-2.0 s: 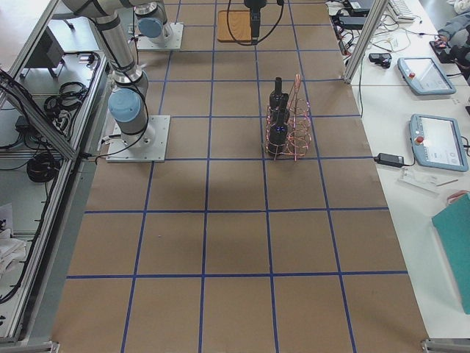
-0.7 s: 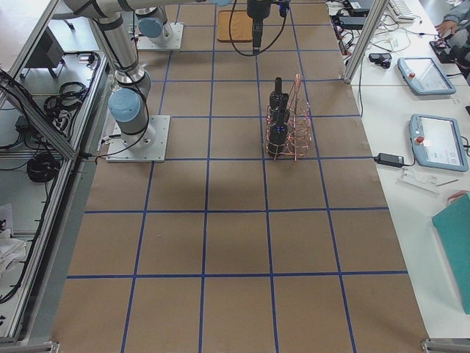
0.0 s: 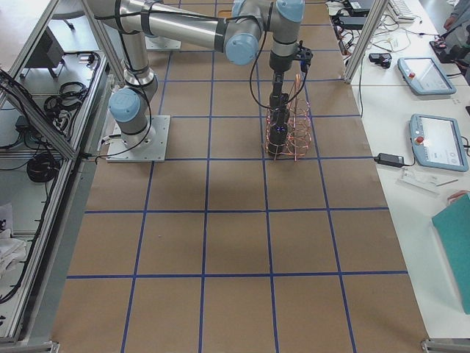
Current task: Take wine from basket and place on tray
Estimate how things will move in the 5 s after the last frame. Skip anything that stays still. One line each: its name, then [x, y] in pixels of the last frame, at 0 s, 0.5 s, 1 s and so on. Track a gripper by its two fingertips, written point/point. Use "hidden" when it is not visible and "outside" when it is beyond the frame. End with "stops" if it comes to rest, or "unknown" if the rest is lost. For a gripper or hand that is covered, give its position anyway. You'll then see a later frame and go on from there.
dark wine bottle: [280, 121] [280, 121] [280, 121] [280, 121] [280, 121] [280, 119] [277, 113] [263, 88] [249, 62] [240, 47] [233, 43]
robot's right gripper: [277, 83]/[275, 99] [283, 89]/[280, 104] [284, 93]/[283, 107] [284, 96]/[283, 107] [284, 98]/[283, 107] [283, 100]/[283, 107] [281, 97]/[281, 102] [277, 70]/[276, 75] [250, 33]/[249, 38] [237, 19]/[235, 23] [232, 22]/[230, 26]

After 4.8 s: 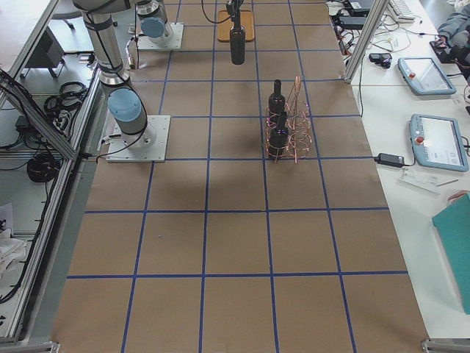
dark wine bottle: [237, 43] [229, 44] [224, 46] [222, 49] [221, 51] stops
robot's left gripper: outside outside outside outside outside outside outside outside [225, 4]/[221, 13] [225, 16]/[221, 25] [227, 24]/[222, 32]
robot's right gripper: [236, 19]/[234, 23] [227, 24]/[225, 28] [224, 26]/[221, 30] [222, 27]/[219, 31] [222, 29]/[219, 33] [222, 31]/[219, 34] [235, 20]/[232, 31] [250, 31]/[251, 44] [247, 34]/[248, 47] [248, 37]/[250, 50] [246, 38]/[251, 51]

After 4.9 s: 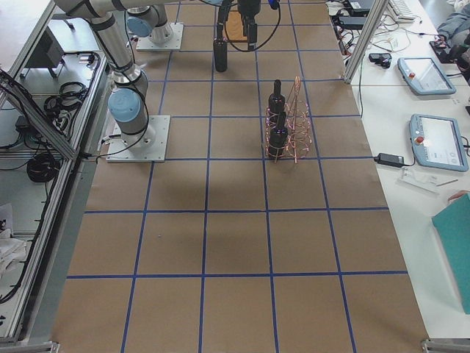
dark wine bottle: [220, 52] [220, 52] [220, 52] [219, 52] [218, 52] [218, 52] [218, 53] [219, 53] [219, 53] [222, 47] [228, 38]
robot's left gripper: [227, 22]/[222, 30] [226, 29]/[223, 36] [225, 32]/[223, 36] [225, 31]/[223, 36] [222, 34]/[222, 35] [223, 34]/[222, 35] [226, 28]/[222, 35] [223, 29]/[220, 35] [221, 31]/[219, 35] [221, 32]/[219, 35] [228, 18]/[226, 21]

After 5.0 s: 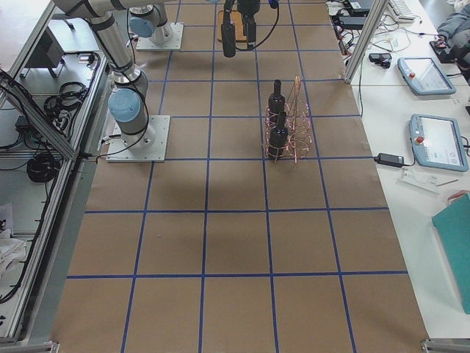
dark wine bottle: [228, 37] [234, 26] [239, 15] [240, 10] [237, 13] stops
robot's left gripper: [229, 16]/[227, 19] outside outside outside outside outside outside outside outside outside outside

